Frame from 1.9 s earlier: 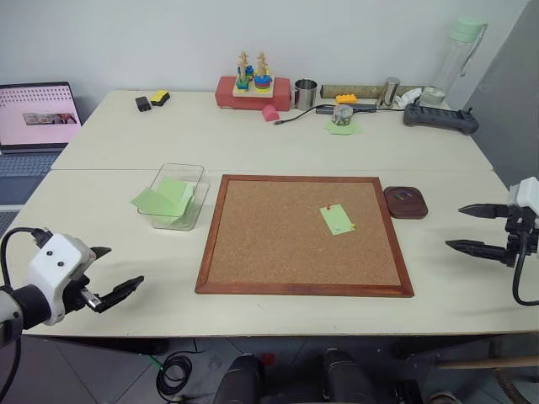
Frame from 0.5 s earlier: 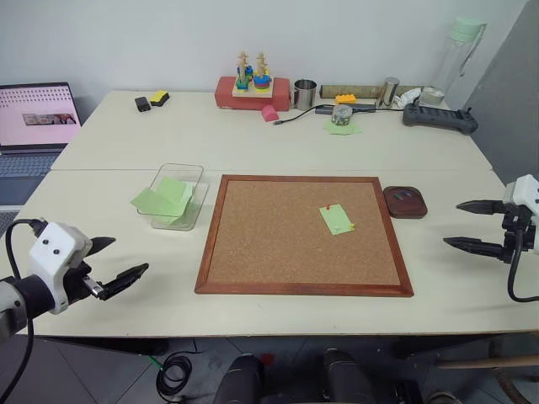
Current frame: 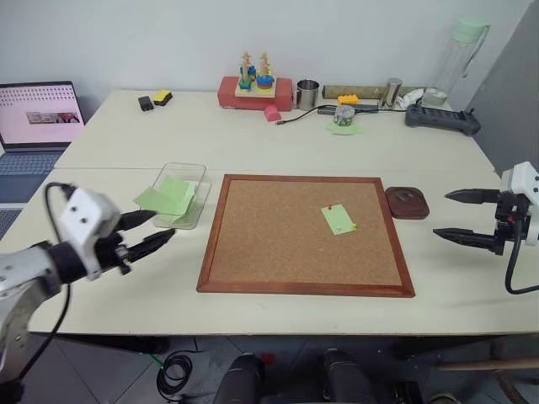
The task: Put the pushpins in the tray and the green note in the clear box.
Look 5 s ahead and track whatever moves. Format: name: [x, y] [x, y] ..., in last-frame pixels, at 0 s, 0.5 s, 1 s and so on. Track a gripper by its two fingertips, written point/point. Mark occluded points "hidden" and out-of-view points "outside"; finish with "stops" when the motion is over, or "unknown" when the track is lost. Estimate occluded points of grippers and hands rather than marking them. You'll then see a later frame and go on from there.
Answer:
red pushpin: [328, 207] [328, 207] [328, 207] [328, 207] [328, 207] [328, 205] [350, 200] [390, 196] [398, 198] hidden hidden
left gripper: [175, 230]/[157, 213] [279, 231]/[277, 228] [289, 231]/[286, 229] [289, 231]/[286, 229] [288, 232]/[285, 230] stops
right gripper: [433, 231]/[445, 196] [384, 221]/[393, 184] [334, 215]/[347, 185] [323, 216]/[333, 192] [324, 210]/[327, 201] [325, 206]/[327, 202] [348, 200]/[350, 197] [387, 196]/[390, 193] [396, 196]/[400, 191] [387, 199]/[402, 187] [350, 217]/[367, 200]

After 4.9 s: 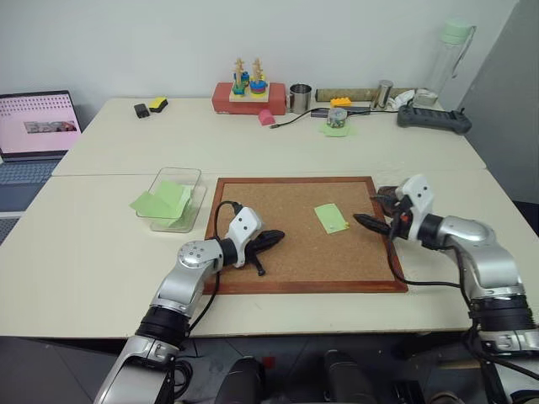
yellow pushpin: [348, 224] [348, 224] [347, 225] [360, 211] [389, 201] hidden hidden [400, 203] stops
white pushpin: [332, 226] [332, 226] [332, 226] [332, 226] [332, 226] [332, 226] [332, 226] [332, 226] [330, 226] [327, 221] [322, 207]
green note: [332, 218] [332, 218] [332, 218] [332, 218] [332, 218] [332, 218] [332, 218] [332, 218] [331, 219] [328, 213] [324, 197]
left gripper: [285, 234]/[282, 231] [285, 234]/[282, 231] [285, 235]/[282, 232] [284, 235]/[282, 232] [284, 235]/[281, 232] [284, 235]/[281, 232] [284, 235]/[281, 232] [284, 235]/[281, 232] [283, 235]/[281, 232] [283, 230]/[280, 228] [283, 218]/[280, 216]
right gripper: [353, 215]/[370, 198] [340, 226]/[355, 210] [343, 225]/[349, 218] [358, 211]/[360, 208] [388, 201]/[390, 198] [395, 197]/[405, 192] [355, 215]/[368, 203] [323, 231]/[334, 214] [321, 229]/[327, 221] [322, 222]/[324, 218] [317, 208]/[320, 204]

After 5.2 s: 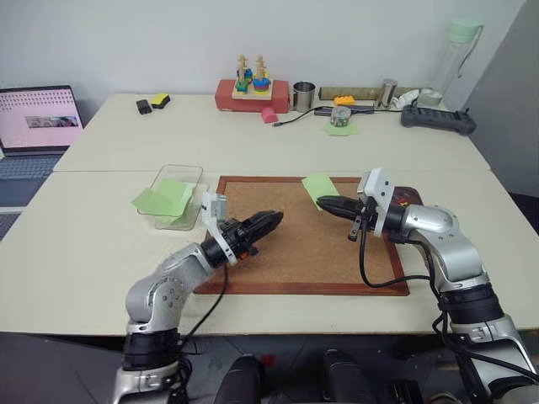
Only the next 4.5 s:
white pushpin: [320, 201] [312, 202] [306, 205] [302, 208] hidden hidden hidden [398, 199] hidden hidden
green note: [322, 191] [314, 189] [307, 190] [303, 191] [306, 198] [309, 204] [302, 199] [280, 181] [158, 160] [172, 192]
left gripper: [283, 214]/[280, 211] [293, 199]/[290, 196] [299, 190]/[297, 188] [305, 186]/[302, 185] [308, 193]/[305, 191] [311, 199]/[309, 198] [303, 196]/[302, 193] [283, 178]/[280, 176] [163, 158]/[159, 157] [174, 171]/[152, 169]
right gripper: [316, 202]/[318, 199] [309, 204]/[310, 200] [303, 208]/[304, 204] [307, 210]/[308, 205] [345, 206]/[346, 202] [384, 202]/[385, 198] [393, 191]/[404, 181] [381, 170]/[408, 147] [320, 187]/[330, 147] [315, 193]/[325, 151]

